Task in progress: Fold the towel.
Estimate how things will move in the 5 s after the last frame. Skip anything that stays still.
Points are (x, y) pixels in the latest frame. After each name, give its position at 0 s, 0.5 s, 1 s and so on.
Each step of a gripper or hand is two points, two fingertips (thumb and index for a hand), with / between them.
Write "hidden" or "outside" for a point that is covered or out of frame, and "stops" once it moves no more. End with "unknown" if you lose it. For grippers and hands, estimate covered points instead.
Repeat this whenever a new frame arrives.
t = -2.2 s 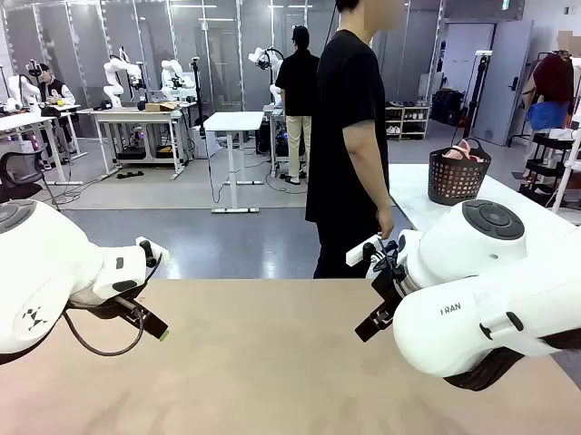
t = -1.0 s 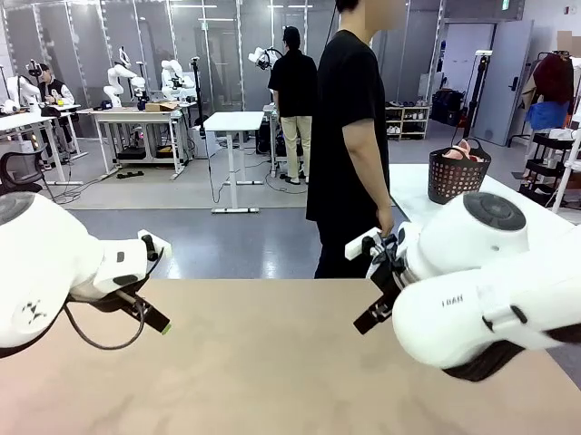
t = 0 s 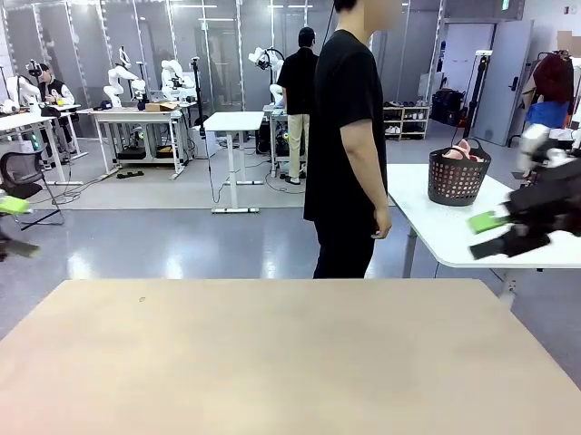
black perforated basket: (458, 177) (458, 177) (458, 177) (458, 177) (456, 175) (431, 182) (392, 193) (357, 216) (386, 259) (429, 281) (438, 282)
pink towel: (458, 169) (458, 169) (458, 169) (458, 169) (457, 169) (431, 174) (390, 183) (357, 204) (387, 246) (426, 278) (437, 252)
hand on the left: (384, 237)/(374, 237) (384, 237)/(373, 237) (394, 223)/(386, 225) (444, 162)/(448, 169) (448, 159)/(456, 170) (415, 160)/(422, 176) (355, 165)/(362, 185) (321, 174)/(318, 198) (359, 200)/(349, 219) (416, 246)/(410, 261) (431, 234)/(428, 252)
hand on the right: outside outside outside outside outside outside (353, 164)/(360, 173) (354, 175)/(361, 184) (393, 206)/(400, 210) (432, 225)/(430, 229) (440, 228)/(433, 234)
robot's left gripper: (26, 215)/(39, 253) outside outside outside stops
robot's right gripper: (471, 256)/(470, 230) outside outside stops

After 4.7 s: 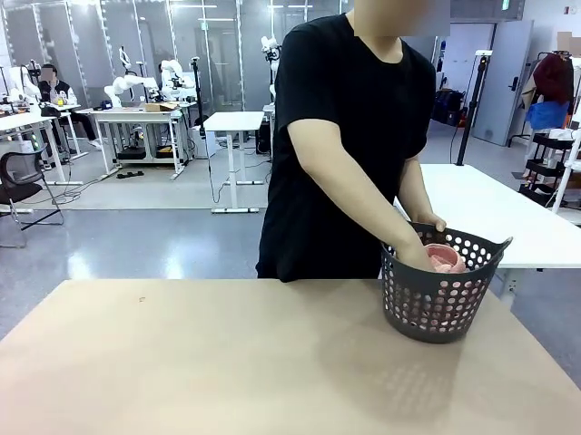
pink towel: (434, 285) (438, 229) (411, 232) (361, 275) (312, 318) (280, 322) (279, 326) (276, 314) (276, 326) (269, 307) (265, 297)
hand on the left: (433, 268)/(430, 283) (430, 211)/(426, 231) (395, 198)/(389, 217) (338, 215)/(331, 230) (281, 232)/(273, 242) (295, 182)/(288, 194) (272, 205)/(267, 212) (184, 205)/(192, 225) (178, 236)/(186, 247) (152, 202)/(163, 216) (139, 183)/(147, 200)
hand on the right: (440, 228)/(433, 234) (439, 228)/(432, 234) (422, 228)/(416, 235) (394, 229)/(389, 238) (366, 231)/(362, 241) (299, 185)/(311, 206) (312, 220)/(309, 237) (340, 204)/(337, 216) (333, 236)/(334, 245) (348, 198)/(345, 211) (361, 179)/(354, 193)

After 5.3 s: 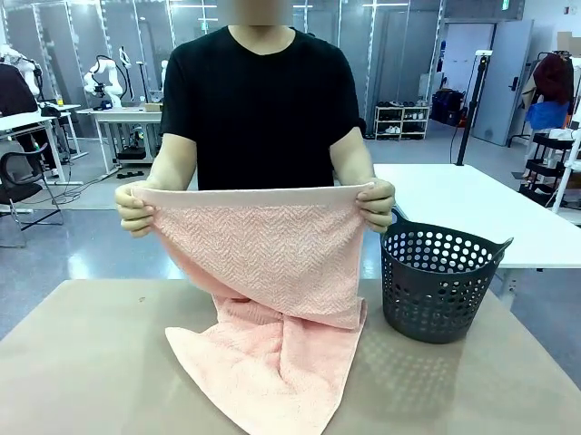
hand on the left: (143, 187)/(145, 204) (147, 187)/(146, 203) (147, 186)/(146, 202) (147, 187)/(146, 202) (146, 187)/(145, 201) (145, 186)/(145, 200) (147, 183)/(146, 197) (147, 181)/(146, 195) (147, 180)/(145, 194) stops
hand on the right: (365, 183)/(357, 197) (374, 185)/(367, 199) (379, 185)/(372, 200) (381, 185)/(374, 200) (381, 185)/(375, 198) (381, 183)/(374, 197) (383, 181)/(376, 194) (385, 178)/(378, 191) (386, 175)/(380, 188) (386, 173)/(380, 185) (387, 172)/(381, 183)
robot's left gripper: outside outside outside (6, 186)/(34, 140) (11, 186)/(39, 140) (51, 190)/(75, 146) (117, 182)/(132, 143) (155, 195)/(167, 160) (163, 214)/(174, 183) (173, 224)/(179, 206) (176, 222)/(180, 212)
robot's right gripper: outside outside (522, 106)/(516, 134) (470, 105)/(472, 150) (464, 109)/(470, 154) (444, 121)/(452, 166) (395, 137)/(403, 177) (363, 153)/(369, 188) (357, 171)/(362, 203) (357, 204)/(359, 219) (358, 209)/(359, 213)

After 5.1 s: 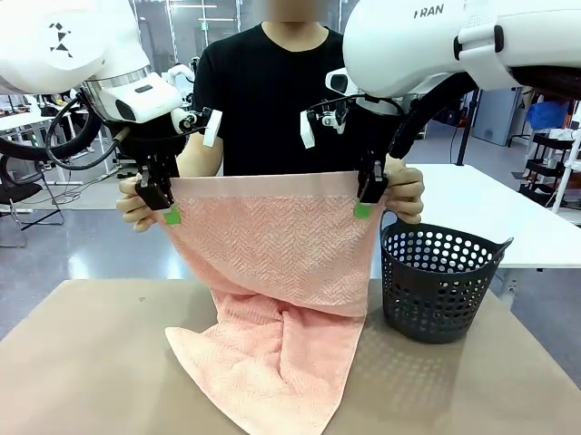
pink towel: (270, 293) (269, 293) (269, 294) (269, 294) (269, 294) (269, 294) (263, 281) (265, 256) (265, 273) (264, 286) (264, 286)
hand on the left: (145, 178)/(145, 189) (144, 179)/(144, 191) (143, 181)/(143, 193) (152, 217)/(151, 236) (194, 287)/(179, 301) (235, 310)/(222, 325) (222, 264)/(212, 279) (207, 249)/(200, 265) (215, 243)/(207, 259) (222, 240)/(214, 255) (227, 247)/(220, 261)
hand on the right: (387, 171)/(381, 182) (386, 171)/(380, 183) (386, 171)/(379, 183) (383, 187)/(379, 205) (370, 256)/(372, 275) (355, 295)/(352, 310) (354, 256)/(359, 273) (360, 240)/(360, 256) (358, 235)/(355, 251) (355, 232)/(349, 248) (346, 239)/(341, 254)

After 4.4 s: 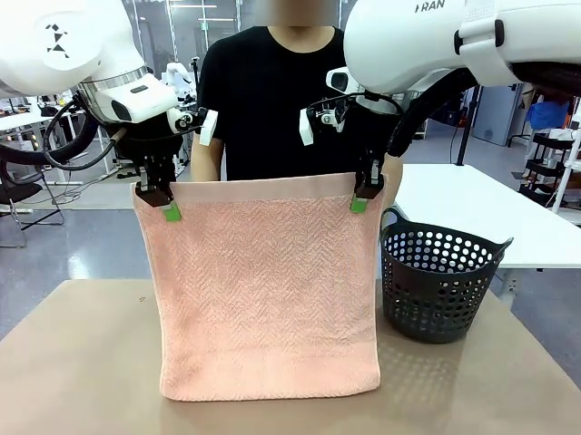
hand on the left: (221, 238)/(212, 254) (226, 245)/(218, 260) (225, 248)/(219, 262) (204, 230)/(195, 245) (179, 190)/(172, 204) (153, 167)/(147, 184) (142, 177)/(138, 200) (144, 176)/(146, 184) (145, 177)/(147, 185) (151, 173)/(152, 186) (153, 168)/(154, 185)
hand on the right: (357, 231)/(350, 247) (348, 238)/(342, 253) (344, 241)/(339, 256) (357, 225)/(354, 241) (370, 190)/(366, 205) (379, 171)/(377, 186) (379, 179)/(371, 202) (379, 177)/(371, 198) (379, 177)/(372, 198) (378, 171)/(371, 191) (374, 164)/(367, 181)
robot's left gripper: (177, 219)/(177, 218) (177, 219)/(177, 218) (177, 219)/(177, 218) (177, 219)/(177, 218) (177, 219)/(177, 218) (177, 219)/(177, 218) (177, 219)/(177, 218) (177, 219)/(177, 218) (175, 224)/(179, 213) (174, 210)/(180, 194) (164, 158)/(172, 120)
robot's right gripper: (356, 211)/(356, 212) (356, 211)/(356, 212) (356, 211)/(356, 212) (356, 211)/(356, 212) (356, 211)/(356, 212) (356, 211)/(356, 212) (356, 211)/(356, 212) (356, 211)/(356, 212) (355, 208)/(356, 215) (356, 179)/(359, 204) (360, 116)/(365, 154)

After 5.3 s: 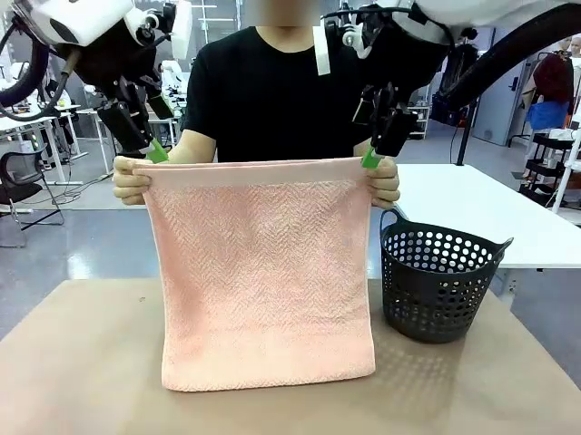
pink towel: (261, 273) (263, 273) (261, 270) (261, 267) (263, 267) (263, 267) (263, 267) (263, 268) (262, 266) (262, 252) (260, 230)
hand on the left: (151, 162)/(151, 180) (149, 164)/(147, 177) (148, 159)/(145, 170) (147, 156)/(145, 169) (147, 158)/(145, 169) (146, 158)/(145, 169) (143, 166)/(141, 180) (140, 207)/(131, 232) (162, 285)/(152, 308) (182, 310)/(175, 330) (196, 256)/(189, 274)
hand on the right: (372, 160)/(365, 173) (378, 163)/(373, 175) (377, 160)/(371, 171) (377, 157)/(371, 168) (377, 156)/(371, 167) (380, 154)/(373, 173) (380, 164)/(376, 183) (376, 217)/(379, 244) (363, 270)/(370, 292) (356, 283)/(361, 305) (350, 246)/(355, 264)
robot's left gripper: (163, 159)/(170, 118) (166, 169)/(174, 129) (176, 182)/(184, 148) (173, 199)/(181, 169) (180, 204)/(182, 195) (180, 201)/(182, 196) stops
robot's right gripper: (360, 125)/(366, 165) (357, 132)/(363, 172) (350, 143)/(355, 177) (349, 161)/(354, 191) (349, 185)/(351, 194) (348, 186)/(349, 192) stops

